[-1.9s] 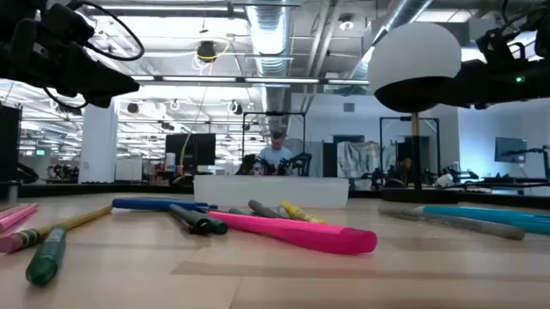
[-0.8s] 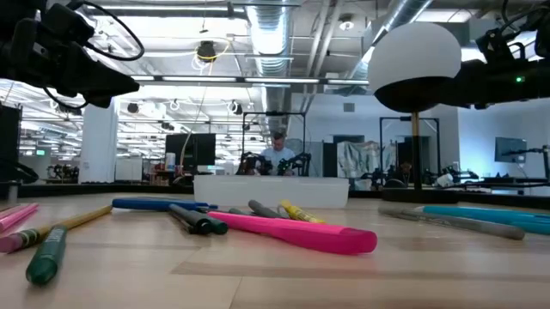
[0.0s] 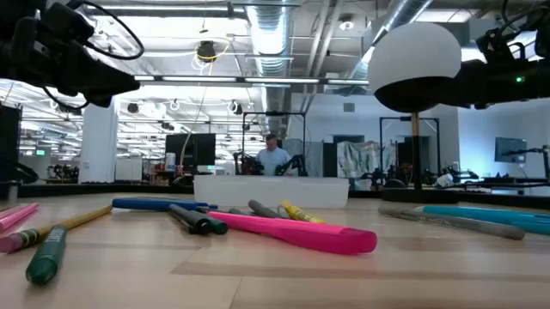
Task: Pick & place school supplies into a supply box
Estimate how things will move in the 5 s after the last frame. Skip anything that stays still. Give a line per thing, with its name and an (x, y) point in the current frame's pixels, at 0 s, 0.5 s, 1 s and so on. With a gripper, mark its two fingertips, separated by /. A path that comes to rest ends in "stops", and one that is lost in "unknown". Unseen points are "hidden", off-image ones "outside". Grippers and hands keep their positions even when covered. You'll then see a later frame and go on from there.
robot's left gripper: (140, 85)/(135, 81) (136, 60)/(128, 53) (138, 60)/(131, 53) (143, 62)/(138, 56) (141, 52)/(135, 46) outside outside (177, 93)/(166, 90) (160, 162)/(151, 163) (160, 188)/(151, 189) (158, 200)/(142, 203)
robot's right gripper: (420, 97)/(423, 98) (420, 97)/(423, 98) (419, 81)/(421, 87) (427, 37)/(425, 46) outside outside (372, 12)/(371, 19) (370, 59)/(368, 64) (376, 62)/(372, 67) stops

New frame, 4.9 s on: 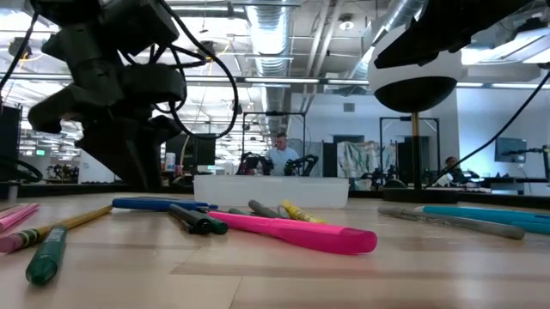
blue-handled scissors: (182, 207) (180, 208) (182, 195) (183, 183) (184, 171) (218, 166) (245, 162) hidden hidden hidden hidden
gray and black marker: (267, 212) (278, 213) (283, 214) (288, 215) (294, 216) stops
yellow crayon: (303, 215) (313, 216) (315, 216) stops
robot's left gripper: (162, 192)/(147, 194) (156, 214)/(144, 217) (148, 218)/(138, 220) (149, 195)/(141, 198) (161, 167)/(153, 168) (235, 131)/(236, 131) (236, 166)/(238, 168) (232, 166)/(236, 170) (233, 157)/(232, 162) (224, 152)/(221, 158) (223, 151)/(220, 157)
robot's right gripper: (379, 61)/(375, 65) (379, 60)/(375, 65) (381, 64)/(377, 68) (385, 71)/(381, 75) (386, 74)/(382, 77) (386, 74)/(382, 77) (387, 76)/(383, 80) (391, 82)/(388, 86) (445, 138)/(446, 142) (509, 191)/(513, 193) (538, 221)/(542, 219)

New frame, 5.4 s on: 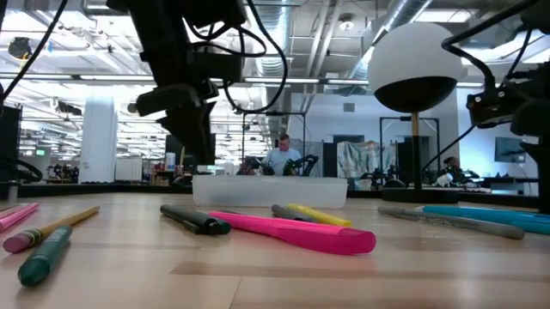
yellow pencil: (52, 227) (52, 227) (52, 227) (52, 227) (52, 227) (52, 227) (52, 227) (52, 227) (52, 227) (70, 226) (101, 222)
green crayon with white lettering: (46, 256) (46, 256) (46, 256) (46, 256) (46, 256) (46, 256) (46, 256) (46, 256) (46, 256) (58, 255) (109, 258)
robot's left gripper: (211, 155)/(206, 161) (190, 152)/(183, 160) (166, 140)/(157, 151) (143, 124)/(128, 136) (128, 116)/(114, 129) (125, 118)/(110, 131) (93, 156)/(60, 168) (107, 200)/(66, 209) (105, 211)/(55, 220) (96, 230)/(61, 238) (88, 237)/(79, 239)
robot's right gripper: outside (541, 222)/(541, 221) (442, 157)/(442, 157) (317, 129)/(317, 129) (283, 158)/(283, 158) (278, 156)/(279, 155) (277, 155)/(277, 151) (303, 129)/(298, 126) (347, 98)/(340, 96) (362, 93)/(355, 91) (364, 91)/(357, 90)

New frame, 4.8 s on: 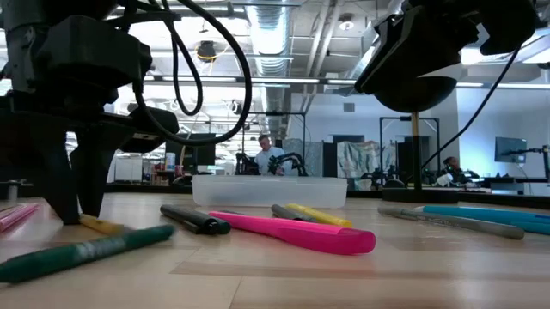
yellow pencil: (101, 225) (103, 217) (105, 214) (109, 214) (134, 197) (187, 198) (207, 203) (209, 204) (200, 205) (190, 205) (177, 205)
green crayon with white lettering: (80, 253) (173, 268) (256, 278) (269, 280) (263, 280) (230, 277) (245, 277) stops
black pen with clip: (192, 220) (192, 220) (192, 220) (193, 219) (222, 218) (228, 218) stops
dark green crayon: (210, 222) (210, 222) (212, 222) (221, 222) (240, 221) (245, 221) stops
robot's left gripper: (91, 234)/(77, 237) (87, 236)/(80, 238) (88, 231)/(78, 234) (89, 231)/(87, 232) (122, 200)/(122, 200) (186, 152)/(185, 152) (195, 171)/(195, 171) (184, 189)/(174, 194) (181, 205)/(172, 208) (165, 209)/(157, 211) (115, 211)/(114, 211)
robot's right gripper: (364, 91)/(357, 90) (364, 91)/(357, 90) (364, 91)/(358, 91) (366, 91)/(359, 91) (372, 99)/(365, 98) (390, 139)/(384, 135) (408, 157)/(402, 152) (407, 152)/(401, 147) stops

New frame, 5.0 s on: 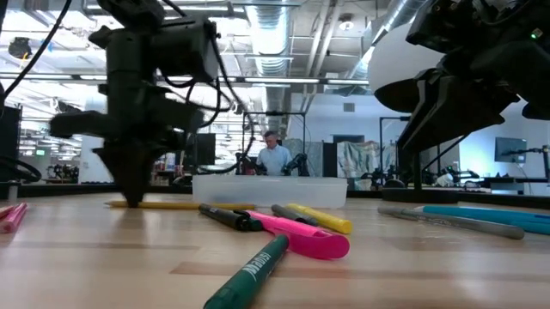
yellow pencil: (180, 205) (136, 204) (141, 205) (152, 206) (163, 207) (176, 209) (199, 210) (211, 210) (207, 210) (203, 209) (155, 208)
green crayon with white lettering: (247, 277) (247, 277) (247, 277) (247, 277) (247, 277) (236, 277) (178, 274) (156, 273) (187, 274) (217, 276) (216, 276)
black pen with clip: (229, 218) (229, 218) (228, 218) (221, 219) (214, 219) (208, 220) (202, 221) stops
dark green crayon: (245, 221) (245, 221) (245, 221) (243, 221) (241, 221) (244, 223) (258, 227) (267, 230) stops
gray and black marker: (294, 216) (294, 216) (294, 216) (294, 216) (294, 216) (294, 216) (296, 217) (302, 218) (313, 217) (325, 215) (325, 215)
yellow crayon: (320, 218) (320, 218) (320, 218) (320, 218) (320, 218) (320, 218) (320, 218) (324, 218) (336, 218) (347, 217) (347, 217)
translucent plastic supply box: (270, 191) (242, 191) stops
robot's left gripper: (121, 211)/(120, 211) (99, 210)/(90, 211) (104, 211)/(101, 211) (113, 210)/(112, 211) (119, 212)/(117, 213) (136, 207)/(136, 207) (168, 170)/(167, 170) (210, 187)/(203, 189) (202, 220)/(196, 222) (178, 228)/(178, 228) (134, 216)/(134, 216)
robot's right gripper: (406, 151)/(400, 147) (406, 151)/(400, 147) (406, 151)/(400, 147) (406, 151)/(400, 147) (406, 151)/(400, 147) (406, 151)/(400, 147) (408, 152)/(401, 148) (409, 152)/(403, 148) (410, 152)/(403, 148) (411, 154)/(404, 150) (416, 166)/(410, 161)

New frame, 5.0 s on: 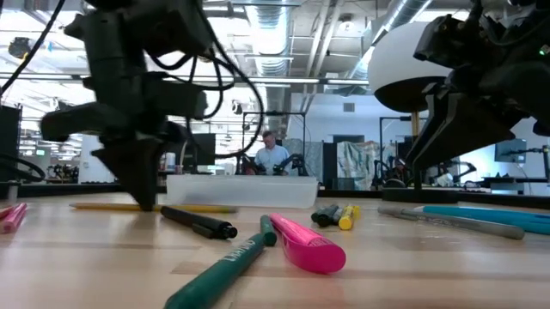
yellow pencil: (155, 208) (143, 204) (153, 203) (155, 203) (155, 203) (155, 205) (156, 207) (155, 208) (154, 209) (154, 210) (159, 210)
robot's left gripper: (134, 216)/(134, 216) (135, 195)/(134, 195) (135, 184)/(135, 184) (123, 199)/(116, 207) (114, 209)/(101, 213) (103, 213)/(100, 213) (101, 214)/(99, 214) (113, 211)/(98, 212) (117, 210)/(95, 211) (107, 230)/(88, 233) (115, 224)/(101, 229)

